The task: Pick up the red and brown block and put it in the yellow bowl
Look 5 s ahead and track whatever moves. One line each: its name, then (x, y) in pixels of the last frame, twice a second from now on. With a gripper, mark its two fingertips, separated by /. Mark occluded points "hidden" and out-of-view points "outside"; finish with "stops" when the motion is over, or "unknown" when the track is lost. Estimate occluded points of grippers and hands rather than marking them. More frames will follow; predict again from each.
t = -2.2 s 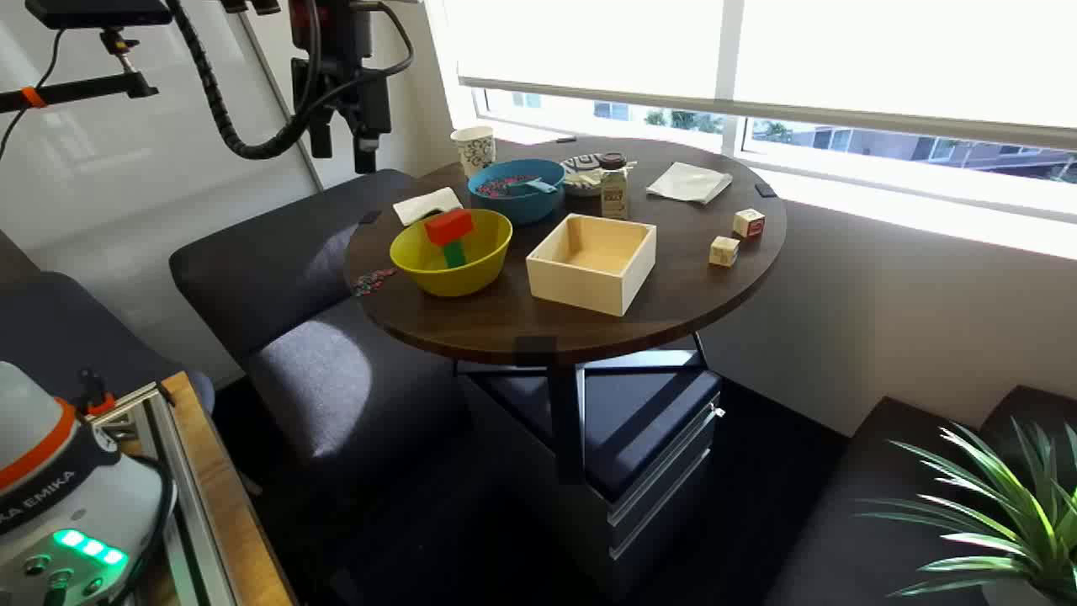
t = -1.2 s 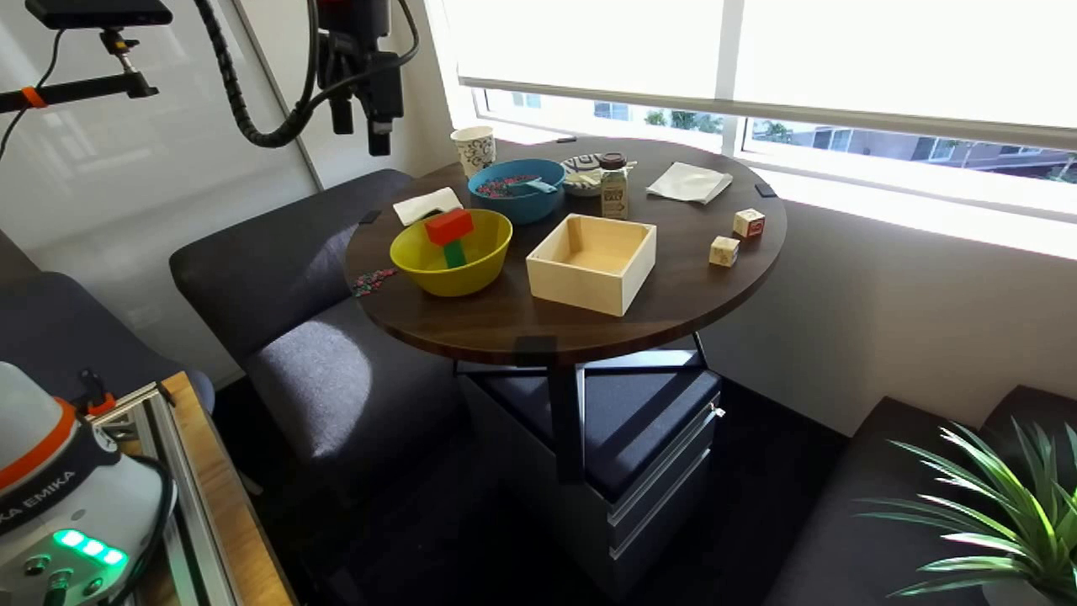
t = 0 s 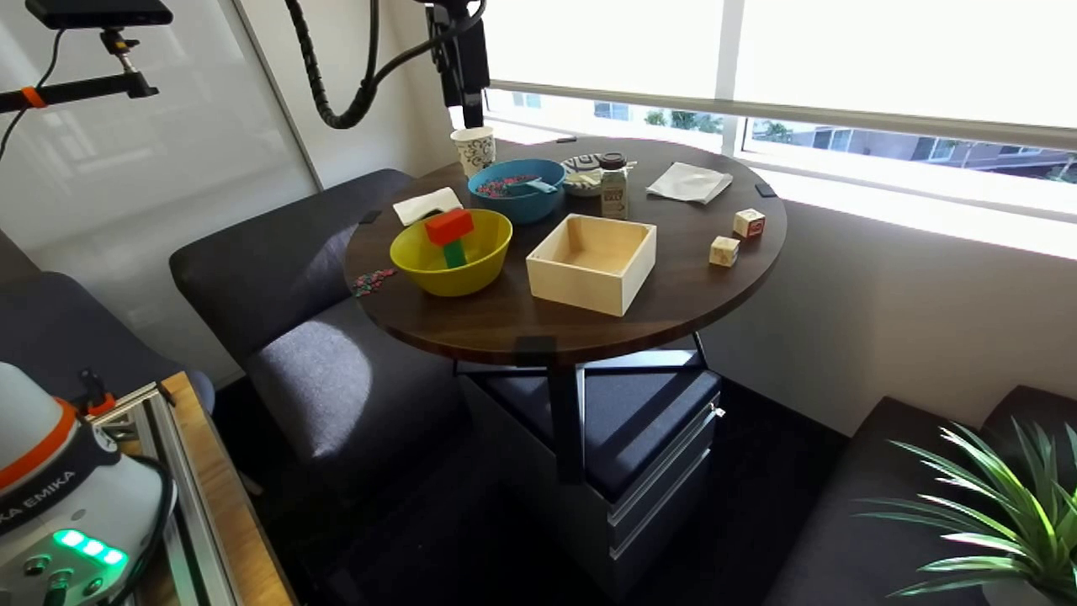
gripper: (476, 128)/(456, 109) (609, 90)/(576, 77) (672, 101)/(630, 91) (671, 94)/(630, 84) (691, 150)/(652, 134) (723, 197)/(684, 178) (732, 196)/(694, 173) (763, 219)/(725, 194) (773, 218)/(735, 193) (775, 227)/(736, 202) (771, 231)/(738, 212)

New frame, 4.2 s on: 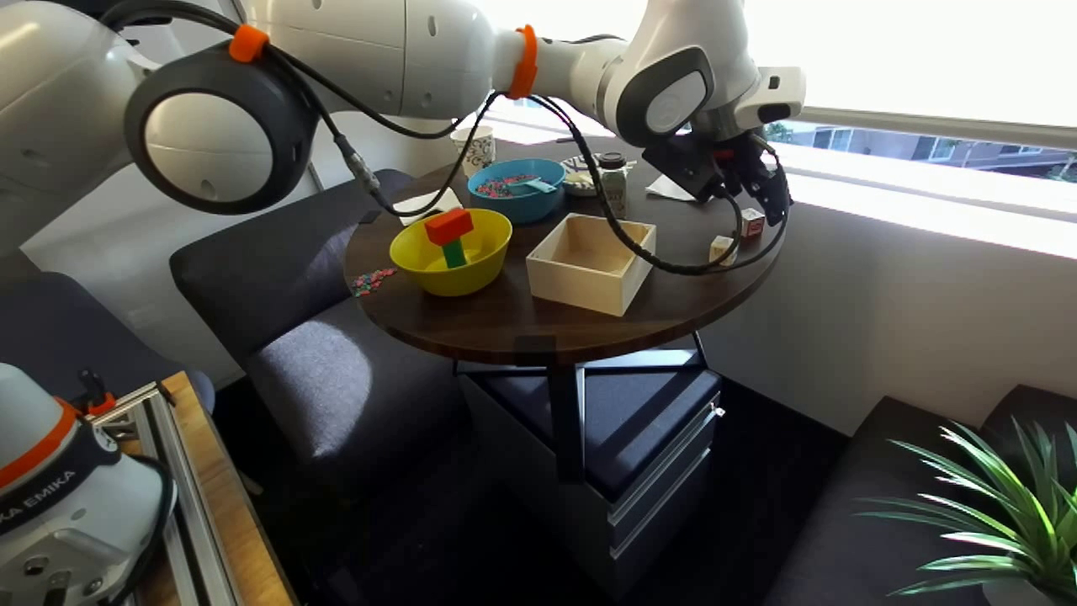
red and brown wooden block: (749, 222) (749, 222) (749, 222) (749, 222) (747, 205) (736, 112) (681, 79) (656, 67) (595, 53) (523, 40) (497, 58)
gripper: (773, 224)/(735, 199) (775, 227)/(738, 204) (771, 232)/(742, 217) (760, 231)/(741, 223) (756, 213)/(739, 207) (753, 116)/(731, 113) (690, 88)/(668, 81) (663, 73)/(641, 64) (632, 64)/(607, 58) (536, 41)/(509, 35) (503, 66)/(479, 65)

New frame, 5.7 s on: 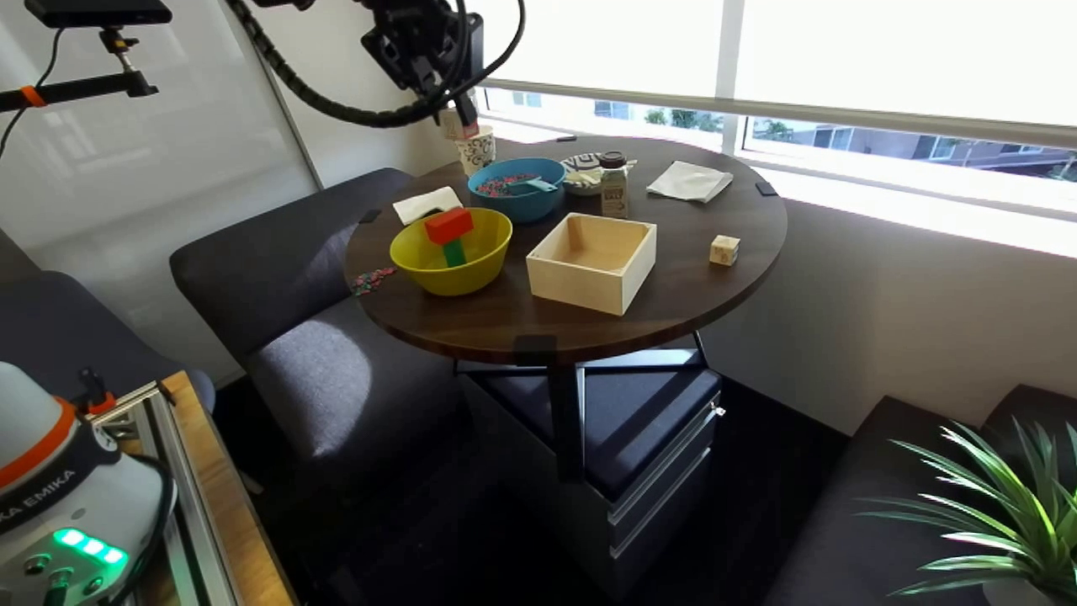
red and brown wooden block: (458, 121) (395, 145) (398, 158) (418, 168) (436, 177) (437, 179) (437, 186) (438, 197) (439, 206) stops
gripper: (469, 125)/(446, 125) (391, 156)/(369, 156) (409, 149)/(391, 149) (432, 178)/(419, 178) (443, 189)/(430, 184) (444, 190)/(430, 185) (442, 193)/(429, 188) (443, 200)/(429, 195) stops

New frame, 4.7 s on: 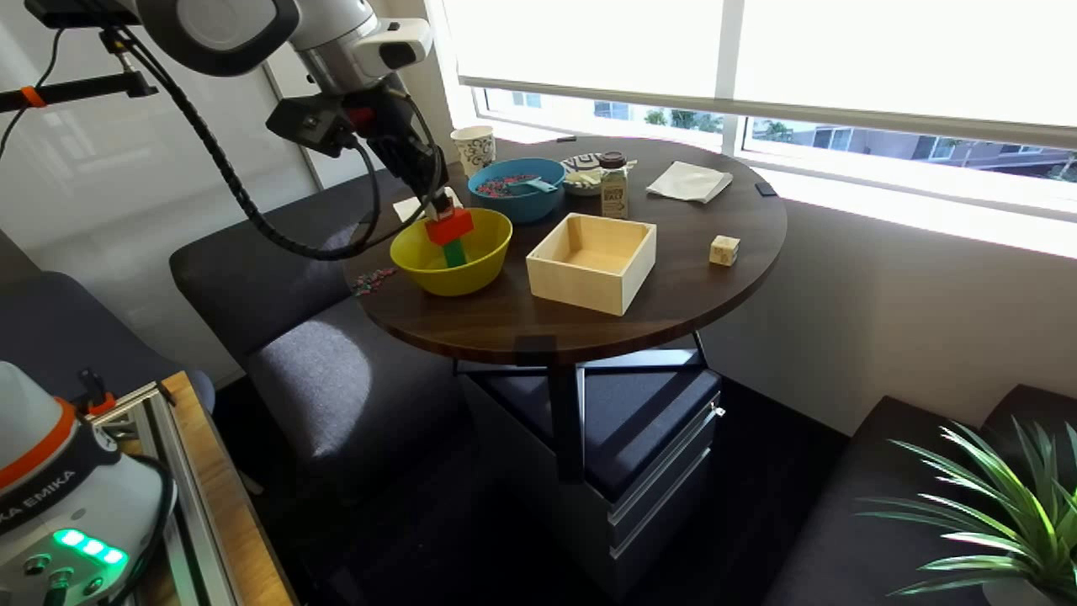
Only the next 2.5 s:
red and brown wooden block: (439, 207) (440, 206) (442, 205) (450, 204) (465, 267) (446, 273)
gripper: (443, 209)/(430, 204) (444, 208)/(430, 203) (445, 209)/(431, 204) (454, 207)/(424, 197) (453, 202)/(416, 191) (454, 196)/(417, 185)

